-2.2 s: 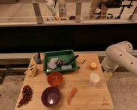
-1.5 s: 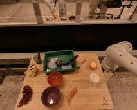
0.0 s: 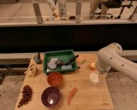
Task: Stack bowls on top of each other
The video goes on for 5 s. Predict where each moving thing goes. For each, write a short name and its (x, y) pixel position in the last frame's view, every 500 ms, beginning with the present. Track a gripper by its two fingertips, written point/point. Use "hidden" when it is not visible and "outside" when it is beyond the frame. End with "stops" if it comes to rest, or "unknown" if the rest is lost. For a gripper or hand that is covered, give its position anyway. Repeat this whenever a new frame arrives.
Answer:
robot's right gripper: (101, 80)/(95, 64) (95, 80)/(88, 65) (91, 82)/(83, 67) (87, 83)/(78, 69) (84, 84)/(73, 70) (82, 85)/(70, 73) (79, 87)/(67, 75) (76, 85)/(64, 75) (74, 85)/(62, 76) (74, 84)/(60, 76) (73, 82)/(58, 76)

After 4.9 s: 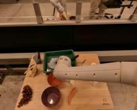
robot's right gripper: (73, 82)/(59, 76) (72, 81)/(58, 76) (72, 80)/(58, 77) (69, 80)/(59, 78) (70, 80)/(56, 79) (69, 80)/(54, 79) (69, 80)/(54, 79) (69, 80)/(55, 79) (65, 80)/(59, 80) (63, 80)/(61, 80) (62, 80)/(61, 80)

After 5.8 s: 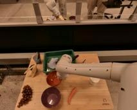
red bowl: (54, 79) (52, 78) (51, 78) (49, 78) (49, 79) (50, 84) (50, 89) (48, 94) (49, 97) (52, 97) (55, 95)
purple bowl: (51, 97) (51, 97) (51, 97) (51, 97) (51, 97) (51, 97) (51, 97) (51, 98) (51, 98) (53, 97) (55, 96)
robot's right gripper: (62, 78)/(61, 78) (61, 78)/(60, 78) (59, 78)/(58, 78) (57, 78)/(56, 78) (57, 79)/(56, 79) (59, 81)/(58, 81) (59, 86)/(58, 86) (58, 90)/(54, 92) (61, 89)/(49, 97) (61, 88)/(48, 98) (61, 87)/(48, 96)

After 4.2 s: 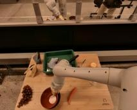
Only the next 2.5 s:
red bowl: (50, 98) (54, 96) (55, 95) (55, 94) stops
purple bowl: (51, 99) (54, 96) (55, 96) (55, 95) stops
robot's right gripper: (61, 89)/(48, 98) (61, 88)/(48, 97) (61, 86)/(48, 96) (62, 85)/(49, 94) (62, 84)/(49, 92) (62, 83)/(49, 92)

